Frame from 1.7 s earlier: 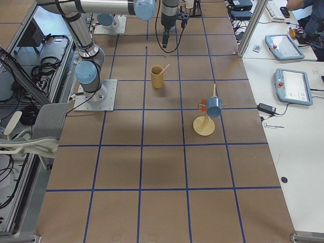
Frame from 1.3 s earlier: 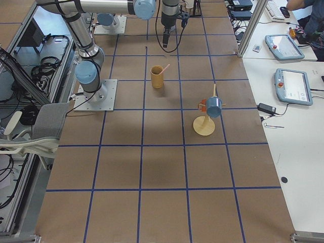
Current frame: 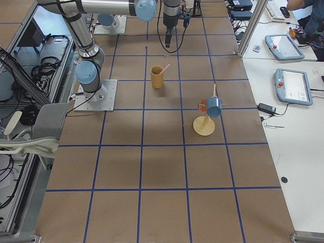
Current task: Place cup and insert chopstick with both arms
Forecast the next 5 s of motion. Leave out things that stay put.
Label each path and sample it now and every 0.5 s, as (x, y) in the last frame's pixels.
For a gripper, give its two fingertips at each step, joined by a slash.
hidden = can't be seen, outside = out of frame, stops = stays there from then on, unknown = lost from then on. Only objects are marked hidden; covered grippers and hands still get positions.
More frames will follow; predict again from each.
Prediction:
robot's left gripper: outside outside outside outside (167, 2)/(169, 7) (168, 7)/(170, 12) (167, 12)/(170, 17) (168, 17)/(169, 19) (173, 21)/(173, 21) (172, 30)/(172, 31) (179, 37)/(180, 38)
robot's right gripper: (170, 36)/(168, 47) (169, 34)/(167, 44) (170, 33)/(168, 43) (173, 46)/(170, 57) (174, 56)/(171, 67) (173, 62)/(170, 70) (171, 65)/(169, 71) stops

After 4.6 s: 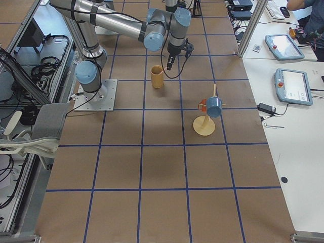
pink chopstick: (161, 72) (162, 72) (163, 71) (164, 70) (164, 67) (173, 56) (183, 44) (193, 33) stops
robot's left gripper: (174, 32)/(174, 32) (181, 39)/(181, 39) (186, 43)/(186, 43) (188, 31)/(190, 35) outside/(187, 5) outside outside outside stops
robot's right gripper: (170, 66)/(169, 70) (170, 67)/(169, 68) (171, 65)/(171, 66) (174, 61)/(174, 62) (174, 59)/(174, 60) (177, 46)/(176, 47) (190, 25)/(189, 27) (199, 19)/(199, 20) (200, 16)/(200, 17) (199, 16)/(199, 16) (197, 17)/(196, 18)

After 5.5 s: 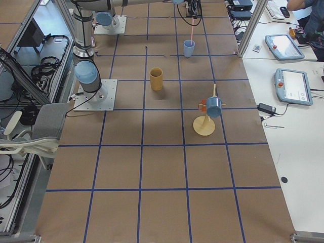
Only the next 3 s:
pink chopstick: (192, 31) (190, 37) (188, 44) stops
robot's right gripper: (196, 18)/(196, 19) (195, 13)/(193, 21) (189, 22)/(187, 29) (179, 30)/(179, 39) (174, 28)/(174, 38) (173, 30)/(174, 40) (172, 32)/(174, 42)

